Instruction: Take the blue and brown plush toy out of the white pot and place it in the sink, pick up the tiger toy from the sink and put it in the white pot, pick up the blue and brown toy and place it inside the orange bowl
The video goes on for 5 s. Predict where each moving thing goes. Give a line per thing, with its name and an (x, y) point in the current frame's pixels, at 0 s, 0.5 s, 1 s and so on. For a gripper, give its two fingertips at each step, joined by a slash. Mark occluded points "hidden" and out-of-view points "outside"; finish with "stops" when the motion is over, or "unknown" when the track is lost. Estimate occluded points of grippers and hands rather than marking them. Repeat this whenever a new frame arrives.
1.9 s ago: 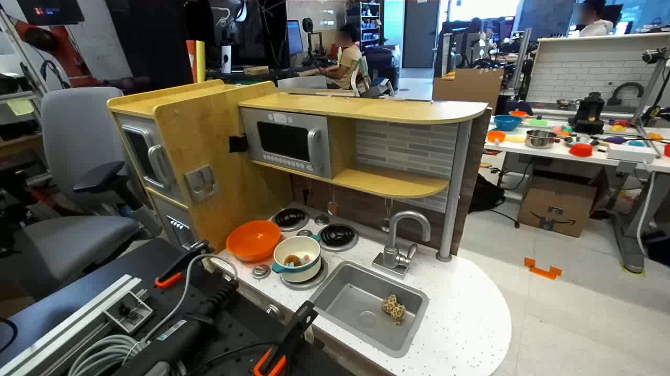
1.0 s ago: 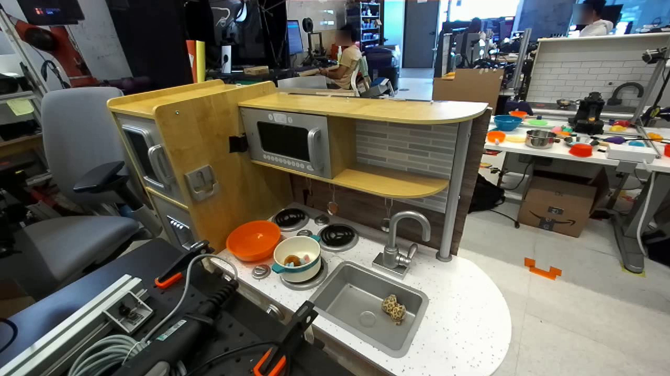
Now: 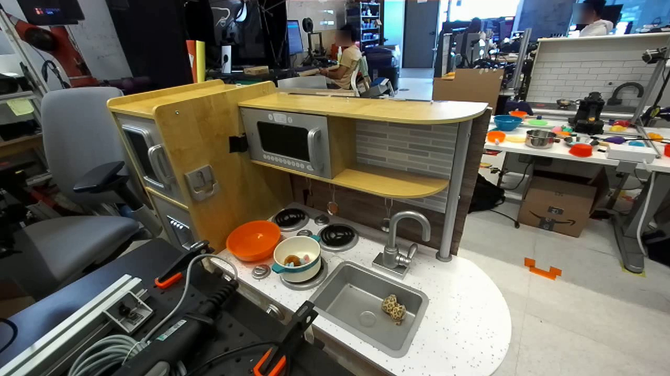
gripper: (120, 6)/(79, 18) (122, 7)/(80, 19) (159, 47)/(110, 54) (209, 131)/(160, 135) (240, 189)/(192, 194) (263, 233)/(218, 238) (277, 251)/(236, 255) (288, 258)/(251, 262) (287, 255)/(252, 256) (298, 250)/(264, 250) (304, 251)/(272, 250)

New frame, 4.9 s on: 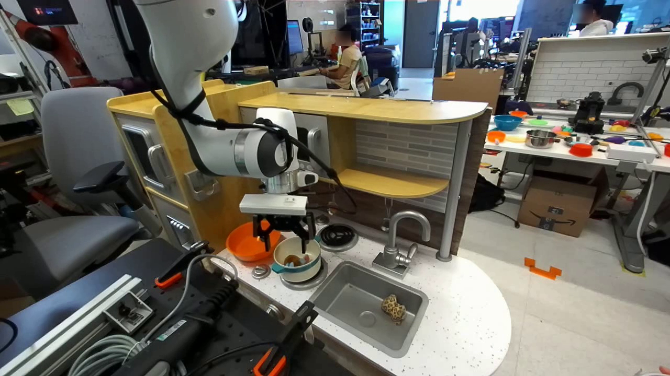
gripper: (303, 251)/(270, 250) (313, 252)/(282, 250) (310, 256)/(279, 254) (308, 255)/(278, 254) (316, 252)/(286, 251) (307, 256)/(277, 257) (301, 262)/(280, 263) (298, 264)/(294, 264) (300, 261)/(299, 261) (302, 254)/(300, 254) (299, 247)/(297, 247)

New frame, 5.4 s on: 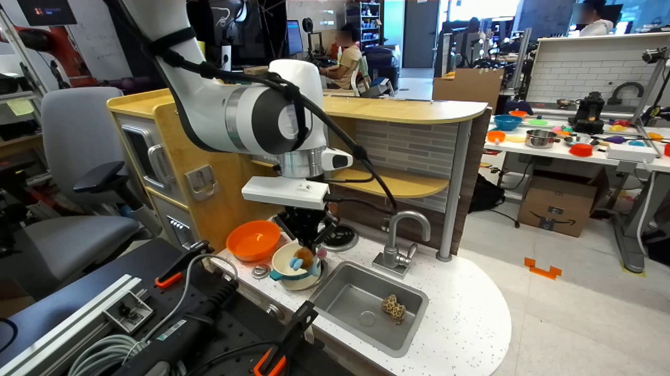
blue and brown plush toy: (307, 261) (333, 282) (344, 292) (354, 304) (364, 315) (369, 320) stops
gripper: (312, 256)/(310, 256) (337, 277)/(335, 277) (349, 290)/(347, 289) (360, 298)/(358, 298) (369, 296)/(365, 295) (378, 298)/(353, 296) (378, 295)/(339, 290) (363, 291)/(321, 284) (372, 289)/(329, 281) (388, 288)/(346, 280) (399, 309)/(359, 300)

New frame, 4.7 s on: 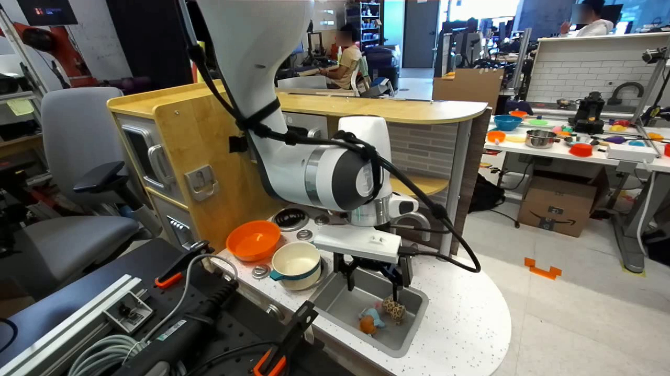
spotted tiger toy: (393, 308) (393, 308) (393, 308) (393, 308) (392, 308) (392, 308) (395, 308) (395, 308) (385, 322) (376, 323) (368, 305)
gripper: (395, 298)/(354, 289) (397, 313)/(359, 305) (385, 308)/(350, 301) (396, 307)/(362, 300) (403, 316)/(368, 309) (404, 321)/(370, 313) (407, 301)/(374, 297) (403, 303)/(378, 300) (384, 315)/(377, 314) (374, 316)/(371, 315) (367, 296)/(363, 296)

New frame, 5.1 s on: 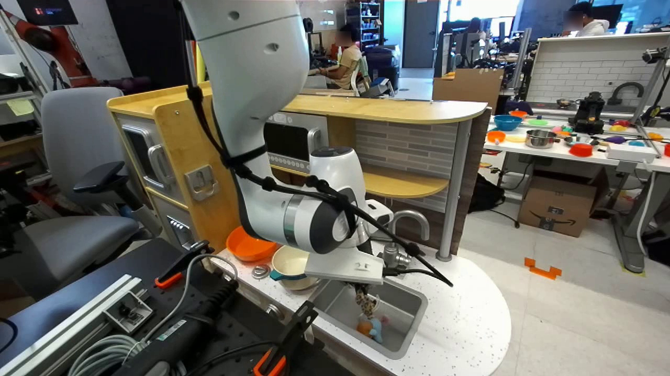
spotted tiger toy: (366, 303) (322, 275) (282, 251) (281, 253) (279, 255) (280, 257) (285, 259) (290, 262) (293, 264) stops
gripper: (365, 294)/(361, 294) (323, 266)/(319, 266) (279, 241)/(274, 241) (253, 239)/(249, 238) (266, 238)/(262, 238) (282, 255)/(278, 255) (287, 261)/(284, 261) (293, 260)/(288, 260) (305, 256)/(283, 258) (314, 248)/(280, 248) (322, 254)/(285, 252)

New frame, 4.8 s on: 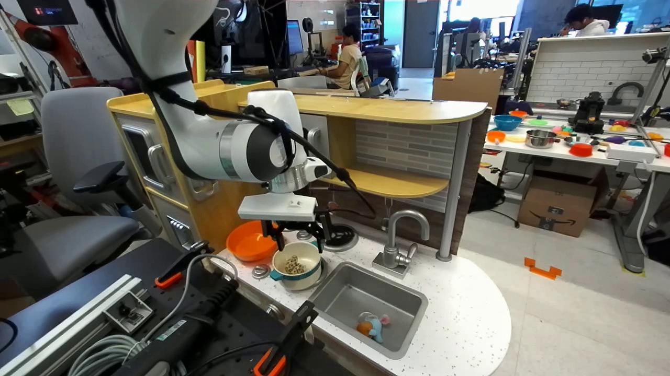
blue and brown plush toy: (372, 328) (372, 328) (372, 328) (372, 328) (372, 328) (372, 328) (372, 328) (371, 328) (369, 321) (366, 296) (362, 276)
gripper: (320, 250)/(284, 249) (324, 264)/(287, 258) (343, 270)/(304, 262) (376, 287)/(336, 277) (390, 315)/(351, 304) (382, 323)/(345, 314) (384, 333)/(347, 323) (380, 341)/(346, 333) (374, 339)/(360, 336) (372, 302)/(368, 302) (360, 278)/(356, 278)

